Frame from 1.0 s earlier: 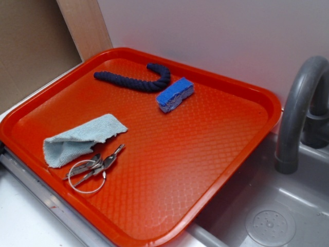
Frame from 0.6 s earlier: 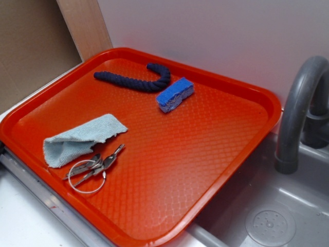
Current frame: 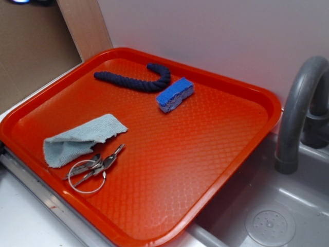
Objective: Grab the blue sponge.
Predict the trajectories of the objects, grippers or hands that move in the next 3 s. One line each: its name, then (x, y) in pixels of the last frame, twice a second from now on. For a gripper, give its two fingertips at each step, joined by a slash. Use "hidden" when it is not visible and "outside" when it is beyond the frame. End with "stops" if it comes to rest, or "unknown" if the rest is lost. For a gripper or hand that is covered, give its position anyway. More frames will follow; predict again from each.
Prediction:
blue sponge: (175, 95) (175, 95) (175, 95) (175, 95) (175, 95) (159, 71) (143, 46)
robot's right gripper: outside (118, 22)/(138, 27) (144, 64)/(166, 72) (152, 87)/(176, 96) (151, 96)/(174, 108) (159, 98)/(174, 106) (150, 71)/(155, 79)

